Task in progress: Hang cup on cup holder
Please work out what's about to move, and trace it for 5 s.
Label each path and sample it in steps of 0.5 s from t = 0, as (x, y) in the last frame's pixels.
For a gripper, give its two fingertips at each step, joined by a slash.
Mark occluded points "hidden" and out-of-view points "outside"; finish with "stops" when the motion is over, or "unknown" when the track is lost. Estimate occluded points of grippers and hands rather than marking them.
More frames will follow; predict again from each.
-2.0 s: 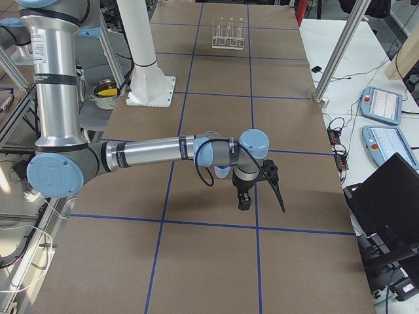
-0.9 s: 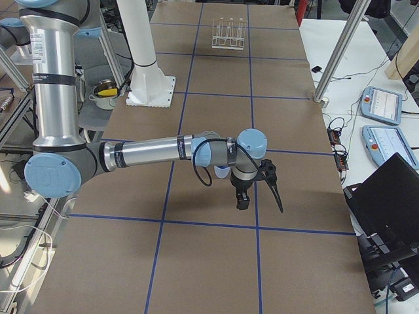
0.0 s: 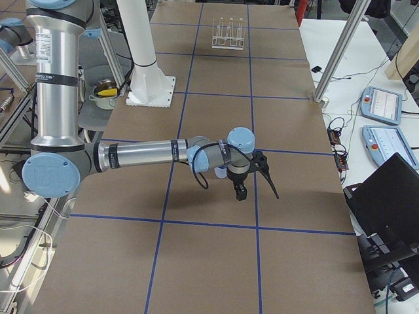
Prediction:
robot's left gripper: outside/(231, 1) outside/(231, 1) outside/(231, 1) outside/(231, 1) outside/(231, 1) outside/(231, 1) outside/(232, 1) outside/(236, 2) (242, 4)/(242, 3) (250, 6)/(248, 4) (248, 13)/(247, 9)
robot's right gripper: (231, 174)/(237, 193) (227, 163)/(230, 180) (222, 161)/(226, 179) (221, 163)/(224, 179) (222, 170)/(222, 173) (224, 159)/(224, 160) (231, 132)/(231, 133) (235, 91)/(235, 92) (228, 75)/(228, 76) (229, 68)/(229, 69) (228, 59)/(228, 59)

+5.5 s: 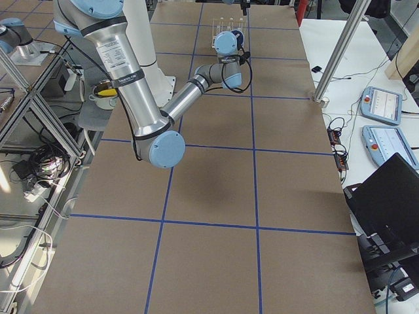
light blue cup: (236, 38) (232, 27) (229, 17) (230, 11) (230, 11) (230, 11) (230, 11) (229, 11) (232, 9) (237, 6) (241, 4)
robot's left gripper: (244, 15)/(246, 9) (236, 20)/(242, 10) (232, 18)/(242, 3) (231, 15)/(243, 1) (228, 15)/(241, 1) (224, 17)/(237, 4) (223, 16)/(236, 2) (225, 15)/(234, 4) (224, 13)/(233, 3) (228, 8)/outside outside
robot's right gripper: (229, 45)/(229, 46) (226, 28)/(226, 29) (224, 22)/(223, 23) (225, 16)/(225, 17) (225, 17)/(224, 18) (225, 18)/(224, 18) (225, 18)/(224, 18) (224, 18)/(224, 19) (227, 16)/(221, 23) (236, 18)/(225, 33) (242, 39)/(235, 58)

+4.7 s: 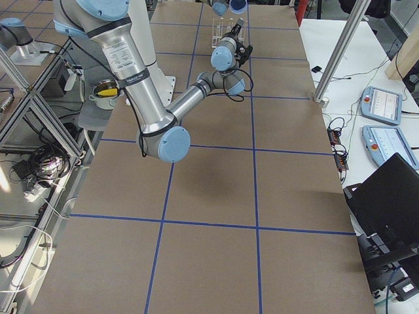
light blue cup: (238, 5) (243, 3) (247, 2) (253, 1) (256, 2) (251, 7) (246, 13) (242, 18) (242, 21) (241, 24) (240, 28)
robot's left gripper: (233, 4)/outside outside outside outside outside (244, 2)/(244, 6) (242, 7)/(242, 11) (240, 11)/(240, 17) (239, 14)/(239, 20) (240, 18)/(240, 23) (240, 20)/(239, 25)
robot's right gripper: (239, 23)/(230, 40) (245, 50)/(240, 69) (257, 74)/(254, 95) (260, 98)/(258, 119) (265, 125)/(267, 146) (264, 137)/(268, 157) (262, 141)/(265, 162) (259, 145)/(262, 165) (257, 146)/(259, 166) (254, 148)/(256, 168) (248, 155)/(252, 175)

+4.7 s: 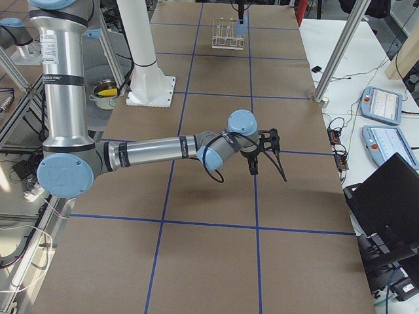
light blue cup: (241, 25) (239, 29) (239, 32) (239, 34) stops
robot's left gripper: (240, 19)/(240, 24) (239, 22)/(239, 27) (238, 25)/(237, 30) (238, 26)/(238, 31) (238, 22)/(237, 28) (241, 10)/(239, 17) outside outside outside stops
robot's right gripper: (252, 150)/(254, 170) (247, 157)/(251, 177) (241, 170)/(247, 191) (236, 184)/(245, 205) (236, 184)/(245, 205) (238, 183)/(247, 204) (239, 183)/(248, 204) (237, 186)/(245, 208) (235, 188)/(243, 210) stops

